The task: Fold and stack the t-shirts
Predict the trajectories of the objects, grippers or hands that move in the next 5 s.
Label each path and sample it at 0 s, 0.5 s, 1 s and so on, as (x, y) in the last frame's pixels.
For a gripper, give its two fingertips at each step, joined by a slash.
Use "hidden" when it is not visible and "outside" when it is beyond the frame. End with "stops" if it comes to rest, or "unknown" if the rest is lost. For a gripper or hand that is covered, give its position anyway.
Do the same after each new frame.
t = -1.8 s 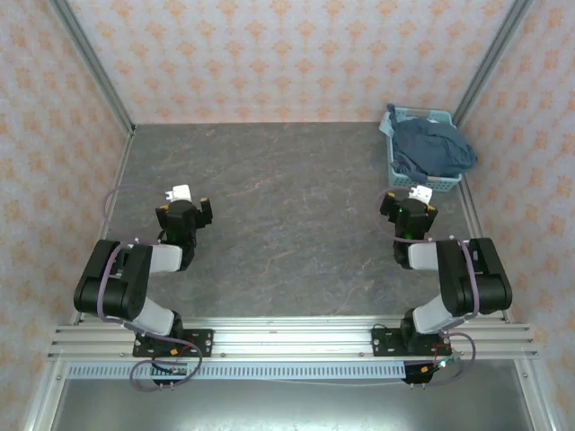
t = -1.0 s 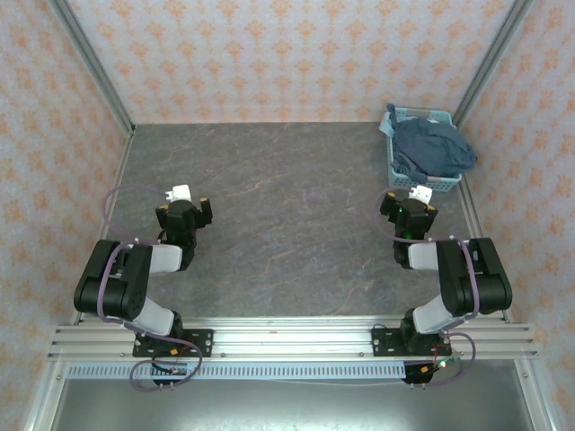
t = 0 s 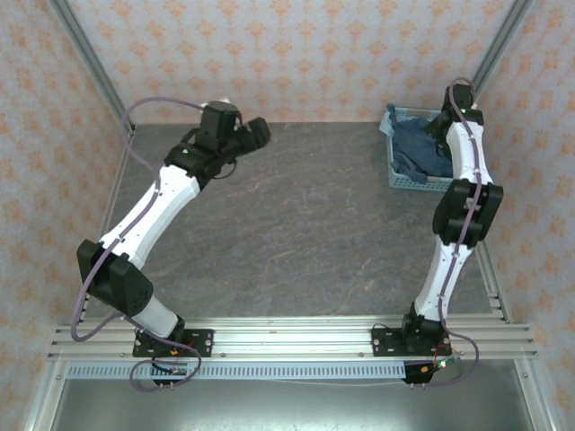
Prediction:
dark blue t-shirt: (429, 148) (429, 148) (429, 148) (425, 145) (412, 109) (327, 149) (248, 211) (247, 211) (250, 210) (280, 202) (266, 217)
robot's left gripper: (234, 139)/(261, 128) (250, 159)/(273, 152) (241, 161)/(264, 155) (232, 166)/(252, 161) (233, 168)/(253, 163) (183, 165)/(206, 155) (187, 194)/(212, 186) (269, 203)/(294, 216) (276, 199)/(276, 200) (264, 161)/(265, 161) (194, 218)/(210, 214)
robot's right gripper: (435, 133)/(452, 152) (419, 155)/(430, 167) (413, 153)/(425, 168) (420, 154)/(420, 154) (438, 56)/(438, 56) (303, 87)/(303, 87) (274, 196)/(295, 197) (336, 192)/(351, 204) (340, 188)/(355, 200) (336, 192)/(350, 204) (313, 201)/(325, 211)

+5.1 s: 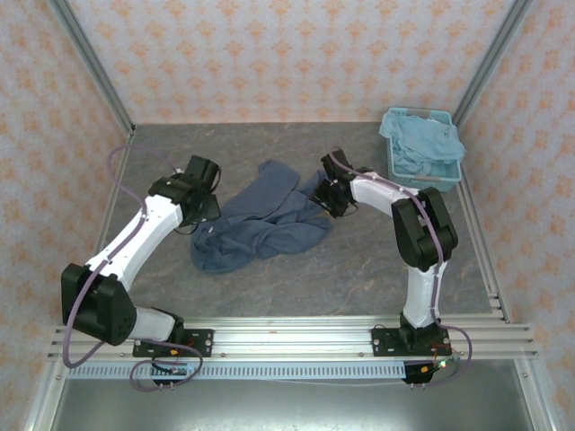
dark blue t-shirt: (261, 222) (261, 222) (260, 222) (258, 221) (257, 217) (264, 204) (273, 191) (282, 192) (288, 192) stops
robot's left gripper: (191, 216)/(210, 211) (231, 209)/(253, 215) (230, 210)/(230, 210) (215, 192)/(215, 192) (205, 175)/(205, 175) (186, 162)/(186, 162) (145, 143)/(145, 143) (175, 98)/(178, 95) (180, 190)/(197, 182) (200, 263)/(215, 254) (198, 241)/(198, 241)
robot's right gripper: (315, 201)/(326, 209) (317, 198)/(330, 205) (316, 205)/(329, 213) (312, 191)/(327, 201) (318, 191)/(318, 191) (353, 143)/(353, 143) (412, 121)/(412, 121) (365, 82)/(368, 84) (342, 146)/(355, 154) (365, 218)/(378, 229) (377, 235)/(392, 249)

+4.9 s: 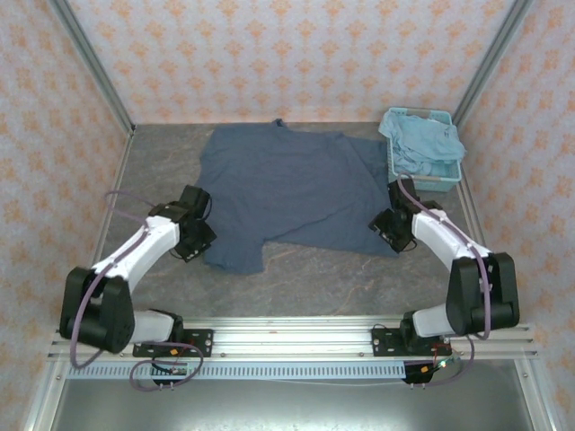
dark blue t-shirt: (288, 192) (286, 194) (286, 195) (286, 195) (285, 195) (283, 194) (282, 194) (281, 193) (263, 194) (233, 197) (231, 163)
robot's left gripper: (202, 248)/(202, 248) (185, 248)/(191, 243) (179, 275)/(202, 261) (198, 268)/(210, 260) (198, 252)/(198, 252) (194, 253)/(194, 253) (193, 253)/(193, 253) (193, 252)/(193, 251) (182, 196)/(182, 196) (80, 141)/(80, 141) (140, 89)/(140, 89)
robot's right gripper: (376, 229)/(390, 242) (379, 237)/(394, 251) (379, 232)/(396, 246) (376, 234)/(393, 248) (383, 239)/(399, 256) (365, 243)/(381, 261) (365, 249)/(382, 268) (367, 254)/(370, 258) (359, 169)/(359, 169) (372, 134)/(372, 134) (332, 116)/(332, 116)

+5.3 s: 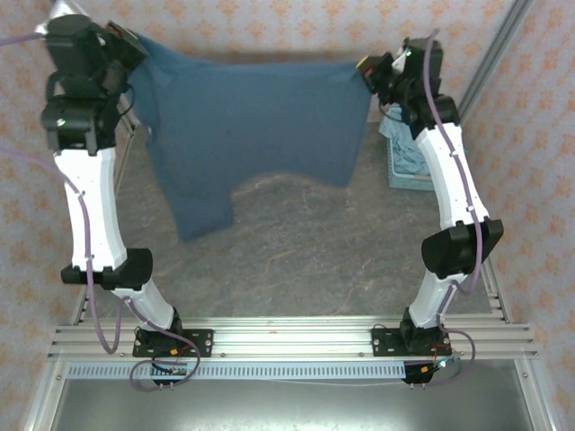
dark blue t-shirt: (241, 127) (257, 114) (269, 208) (272, 216) (274, 222) (274, 223) (274, 224) (274, 224) (274, 221) (274, 217) (273, 213)
robot's left gripper: (121, 36)/(121, 36) (158, 159)/(158, 159) (196, 268)/(196, 268) (194, 279)/(194, 279) (193, 291)/(193, 291) (193, 294)/(193, 294) (195, 296)/(195, 296) (202, 275)/(202, 275) (202, 263)/(202, 263) (203, 243)/(203, 243) (202, 223)/(202, 223)
robot's right gripper: (359, 67)/(359, 67) (377, 119)/(377, 119) (380, 236)/(380, 236) (385, 254)/(385, 254) (387, 267)/(399, 278) (388, 277)/(397, 286) (393, 280)/(393, 280) (397, 271)/(397, 271) (397, 255)/(397, 255) (394, 246)/(394, 246) (388, 227)/(388, 227)

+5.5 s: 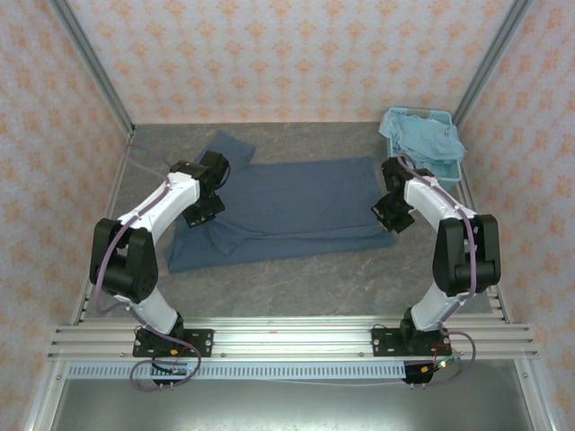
robot's left gripper: (202, 219)/(202, 219) (203, 214)/(203, 214) (196, 211)/(211, 203) (201, 224)/(217, 212) (213, 236)/(222, 227) (222, 211)/(222, 211) (229, 200)/(234, 198) (221, 200)/(240, 188) (228, 215)/(248, 198) (251, 199)/(269, 185) (214, 216)/(229, 202)
robot's right gripper: (387, 226)/(387, 226) (385, 221)/(385, 221) (379, 205)/(384, 211) (379, 210)/(385, 219) (369, 216)/(377, 226) (369, 217)/(376, 226) (368, 218)/(375, 227) (367, 219)/(374, 228) (366, 218)/(373, 228) (370, 216)/(377, 225) (378, 213)/(382, 218)

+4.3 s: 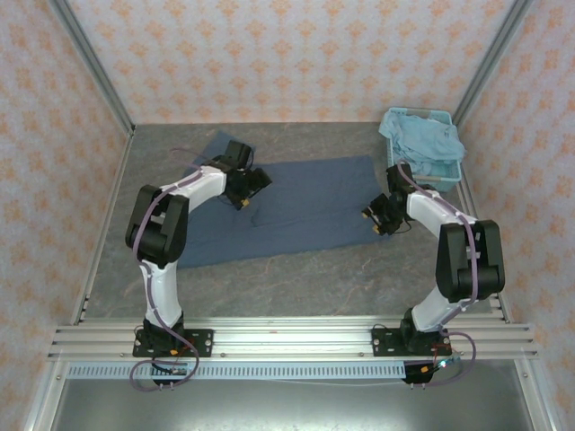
dark blue t-shirt: (272, 206) (272, 206) (272, 206) (270, 219) (268, 230) (267, 236) stops
robot's left gripper: (247, 200)/(265, 185) (233, 195)/(252, 179) (196, 244)/(205, 235) (182, 255)/(191, 246) (162, 268)/(171, 258) (185, 175)/(198, 163) (203, 157)/(219, 144) (212, 155)/(228, 144) (205, 159)/(224, 147) (209, 160)/(226, 150) (215, 164)/(215, 164)
robot's right gripper: (367, 217)/(374, 226) (378, 214)/(384, 221) (373, 221)/(377, 225) (373, 249)/(378, 254) (375, 268)/(382, 276) (367, 192)/(379, 200) (366, 188)/(379, 195) (371, 189)/(383, 196) (374, 190)/(374, 190) stops

